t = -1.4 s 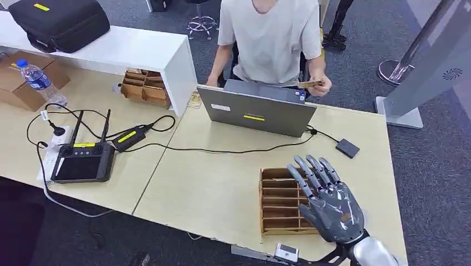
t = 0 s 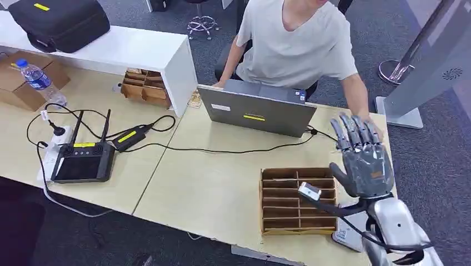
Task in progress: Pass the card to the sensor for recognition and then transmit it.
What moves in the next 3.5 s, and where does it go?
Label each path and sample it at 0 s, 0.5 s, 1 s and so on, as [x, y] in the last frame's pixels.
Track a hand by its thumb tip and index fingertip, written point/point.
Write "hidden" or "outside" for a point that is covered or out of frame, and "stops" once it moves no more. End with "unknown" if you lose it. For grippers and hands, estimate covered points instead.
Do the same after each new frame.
thin tan printed card: [345, 150] [353, 150] [332, 156] [323, 171] [316, 181] stops
five-fingered robot hand: [331, 165]/[333, 120] [372, 156]/[382, 109] [419, 165]/[431, 119] outside outside outside outside outside
human hand on the right: [354, 145]/[348, 147] [358, 146]/[350, 151] [341, 147]/[339, 154] [334, 167]/[333, 172] [322, 159]/[325, 165] [310, 78]/[310, 84] [295, 81]/[293, 86] [281, 83]/[277, 88]
human hand on the left: [222, 90]/[214, 96] [222, 90]/[215, 96] [222, 90]/[215, 96] [222, 90]/[215, 96] [222, 90]/[215, 96] [226, 90]/[218, 96] [243, 91]/[236, 96] [260, 92]/[253, 96]

